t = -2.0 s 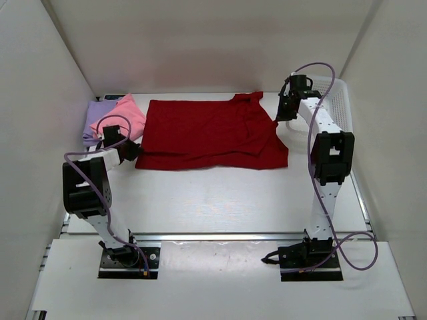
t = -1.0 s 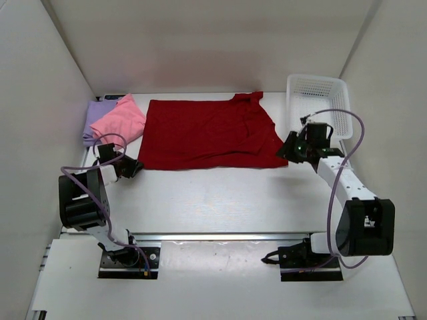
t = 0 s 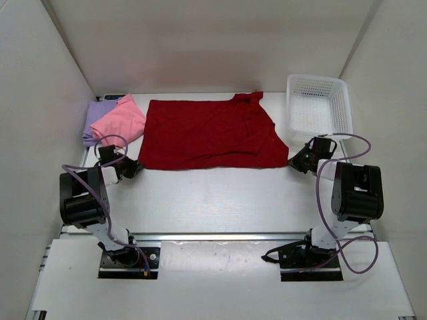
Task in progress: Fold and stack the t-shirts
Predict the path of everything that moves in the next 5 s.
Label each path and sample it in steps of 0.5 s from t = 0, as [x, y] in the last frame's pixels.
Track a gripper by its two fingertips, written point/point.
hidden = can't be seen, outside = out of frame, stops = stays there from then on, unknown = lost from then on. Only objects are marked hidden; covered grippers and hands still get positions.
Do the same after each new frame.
red t-shirt: [211, 134] [211, 138] [210, 143] [212, 145] [215, 151] [218, 155] stops
robot's left gripper: [143, 165]/[143, 165] [141, 178]/[141, 178] [140, 186]/[140, 186] [144, 183]/[144, 183] [147, 185]/[147, 185] [136, 194]/[136, 194] [130, 177]/[140, 168] [190, 168]/[195, 167] [190, 172]/[195, 171] stops
robot's right gripper: [287, 161]/[287, 161] [299, 180]/[299, 180] [284, 178]/[290, 184] [286, 173]/[287, 173] [295, 191]/[295, 191] [297, 191]/[297, 191] [292, 178]/[293, 179] [260, 177]/[265, 179] [257, 180]/[260, 181] [253, 158]/[253, 158] [245, 148]/[248, 149]

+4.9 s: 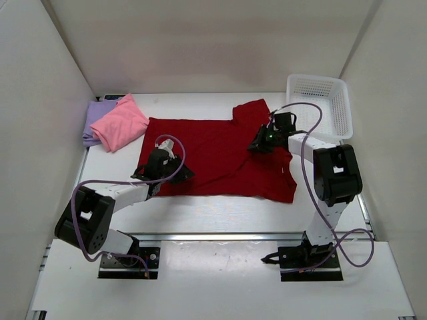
red t-shirt: [219, 155] [219, 155] [219, 155] [219, 156] [218, 161] [216, 172] [217, 177] [217, 178] [213, 177] stops
robot's left gripper: [190, 175]/[194, 173] [191, 174]/[195, 173] [196, 177]/[200, 176] [193, 181]/[196, 181] [183, 186]/[186, 185] [176, 201]/[178, 200] [175, 143]/[179, 141] [163, 148]/[165, 146] [147, 153]/[153, 148] [147, 118]/[152, 116] [147, 133]/[153, 130]
robot's right gripper: [247, 149]/[248, 150] [245, 151]/[245, 151] [236, 157]/[236, 157] [243, 170]/[244, 170] [238, 187]/[238, 187] [233, 212]/[233, 212] [246, 183]/[246, 183] [248, 176]/[248, 176] [248, 172]/[248, 172] [240, 160]/[240, 160] [240, 163]/[240, 163]

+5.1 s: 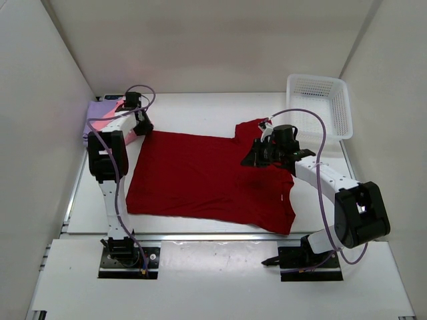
red t-shirt: [213, 177] [213, 177] [213, 177] [213, 177] [213, 177] [213, 177] [213, 177] [213, 177] [213, 177] [212, 180] [213, 188]
robot's left gripper: [144, 133]/[151, 130] [147, 130]/[153, 127] [149, 131]/[153, 129] [151, 132]/[151, 132] [153, 130]/[154, 130] [155, 130]/[155, 130] [155, 130]/[155, 130] [155, 130]/[155, 130] [156, 130]/[156, 130] [152, 131]/[152, 131] [138, 149]/[139, 149]
robot's right gripper: [241, 163]/[241, 163] [241, 162]/[241, 162] [243, 160]/[243, 160] [246, 136]/[247, 136] [268, 113]/[271, 114] [265, 121]/[272, 121] [265, 119]/[270, 120] [265, 119]/[265, 119] [268, 124]/[268, 124] [272, 146]/[272, 146] [286, 172]/[286, 172]

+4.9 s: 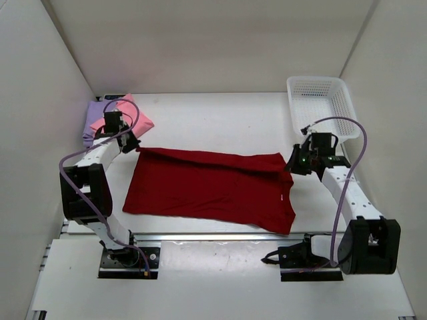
robot's left gripper: [138, 145]/[138, 145] [140, 153]/[140, 153] [140, 161]/[140, 161] [142, 158]/[147, 155] [198, 176]/[201, 175] [201, 177]/[204, 176] [201, 175]/[204, 175] [201, 172]/[204, 171] [207, 176]/[210, 175] [224, 168]/[228, 167] [217, 164]/[220, 163]
robot's right gripper: [284, 168]/[284, 168] [290, 177]/[290, 177] [293, 187]/[293, 187] [284, 184]/[284, 184] [250, 175]/[257, 175] [247, 177]/[250, 177] [245, 189]/[245, 189] [245, 190]/[248, 190] [250, 194]/[250, 194] [264, 177]/[266, 177] [275, 164]/[279, 164]

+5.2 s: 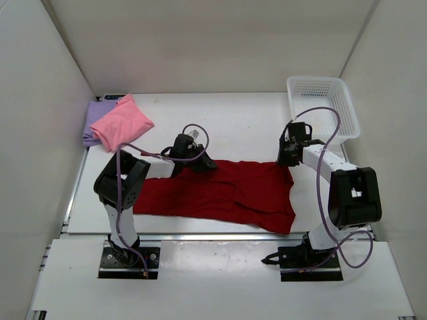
red t-shirt: [213, 191] [213, 191] [213, 191] [213, 191] [213, 191] [207, 176] [201, 158] [198, 146] [198, 146] [204, 150] [228, 165]
robot's left gripper: [214, 167]/[217, 166] [212, 167]/[214, 166] [207, 168]/[209, 167] [207, 162]/[210, 161] [206, 170]/[209, 169] [197, 157]/[201, 156] [194, 152]/[198, 151] [182, 153]/[182, 153] [177, 157]/[178, 157] [184, 161]/[185, 161] [194, 171]/[199, 170]
robot's right gripper: [278, 163]/[280, 163] [279, 165]/[280, 165] [288, 170]/[288, 170] [283, 165]/[286, 166] [274, 187]/[274, 187] [252, 192]/[252, 192] [229, 121]/[229, 121] [217, 116]/[217, 116] [199, 175]/[203, 175] [212, 175]/[212, 175] [255, 181]/[259, 182]

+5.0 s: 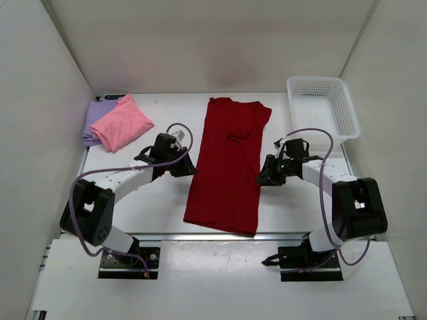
red t-shirt: [228, 165] [228, 165] [227, 163] [224, 160] [224, 160] [224, 160] [224, 161] [223, 163] [222, 153] [223, 145] [224, 140]
robot's left gripper: [193, 172]/[198, 171] [198, 136]/[207, 132] [215, 117]/[215, 117] [195, 120]/[210, 112] [176, 178]/[188, 173] [177, 200]/[188, 197] [183, 209]/[188, 208] [183, 222]/[184, 222] [190, 178]/[191, 178] [193, 149]/[193, 148] [195, 146]/[196, 145]
robot's right gripper: [255, 182]/[259, 184] [249, 180]/[250, 180] [245, 180]/[247, 180] [246, 184]/[249, 185] [251, 207]/[257, 208] [248, 218]/[253, 219] [248, 222]/[250, 222] [250, 228]/[250, 228] [254, 184]/[254, 184] [254, 156]/[254, 156] [253, 146]/[253, 146]

